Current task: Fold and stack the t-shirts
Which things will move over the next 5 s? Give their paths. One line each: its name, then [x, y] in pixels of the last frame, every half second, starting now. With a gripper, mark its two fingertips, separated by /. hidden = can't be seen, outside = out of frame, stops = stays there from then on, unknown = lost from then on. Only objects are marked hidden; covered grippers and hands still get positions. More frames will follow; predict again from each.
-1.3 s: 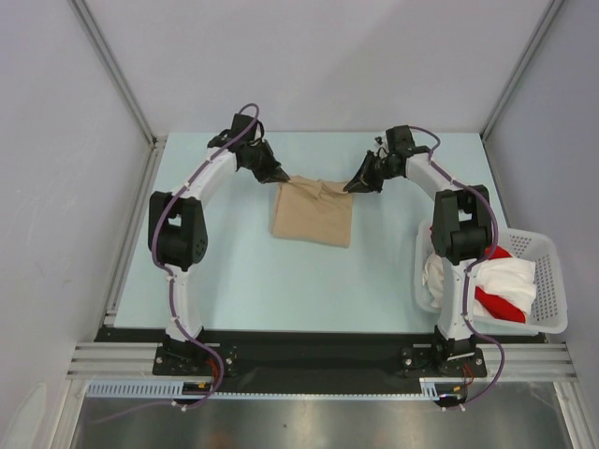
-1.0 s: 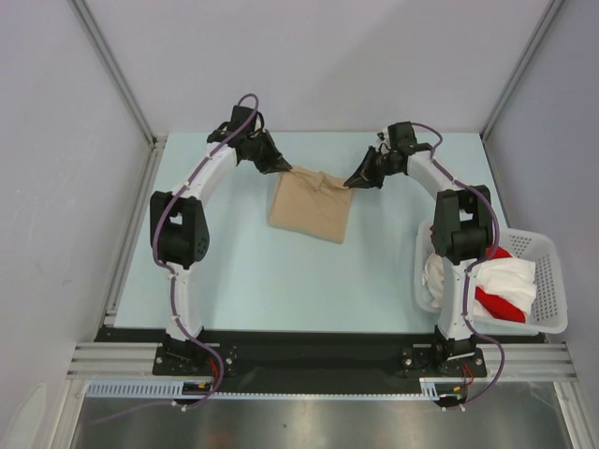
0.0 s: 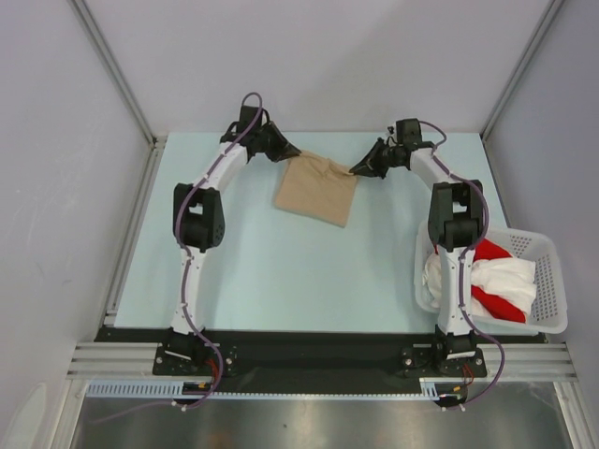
folded tan t-shirt: [317, 188] [319, 188] [319, 188] [319, 190] [311, 230] stops
robot's left gripper: [299, 152]/[299, 152] [278, 152]/[296, 138] [270, 187]/[289, 181] [288, 199]/[288, 199] [267, 258]/[280, 253] [287, 218]/[287, 218] [288, 207]/[288, 207] [281, 204]/[285, 202] [292, 208]/[295, 206] [279, 218]/[281, 216] [251, 211]/[271, 203]
robot's right gripper: [352, 172]/[352, 172] [358, 149]/[370, 162] [338, 211]/[354, 223] [343, 220]/[346, 222] [353, 253]/[359, 256] [332, 214]/[333, 215] [322, 208]/[322, 208] [335, 192]/[335, 192] [341, 181]/[342, 181] [328, 209]/[328, 209] [351, 184]/[358, 189]

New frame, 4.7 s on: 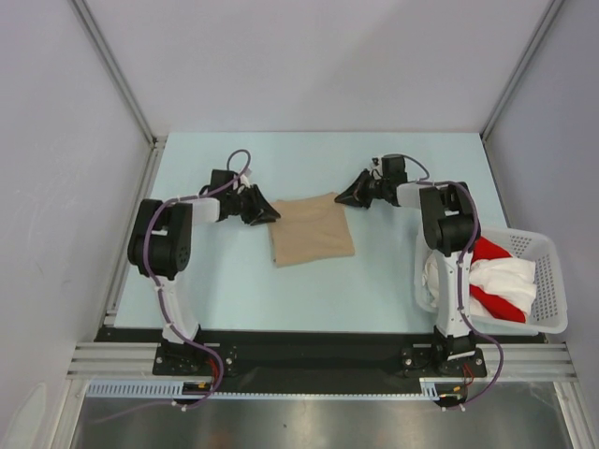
folded tan t-shirt: [311, 230] [311, 230] [311, 230] [311, 230] [280, 213] [249, 191] [224, 169] [207, 157] [197, 153] stops
robot's left gripper: [275, 219]/[279, 216] [248, 210]/[270, 203] [263, 211]/[279, 207] [273, 215]/[279, 213] [249, 198]/[249, 198] [212, 159]/[212, 159] [196, 141]/[196, 141] [179, 126]/[179, 126] [173, 126]/[173, 126] [156, 119]/[177, 124] [206, 115]/[234, 117]
robot's right gripper: [337, 200]/[337, 200] [347, 182]/[357, 187] [356, 216]/[365, 221] [358, 216]/[366, 220] [356, 224]/[364, 228] [354, 233]/[362, 237] [349, 218]/[356, 222] [350, 209]/[357, 213] [352, 209]/[359, 213] [352, 209]/[358, 213] [352, 218]/[359, 222]

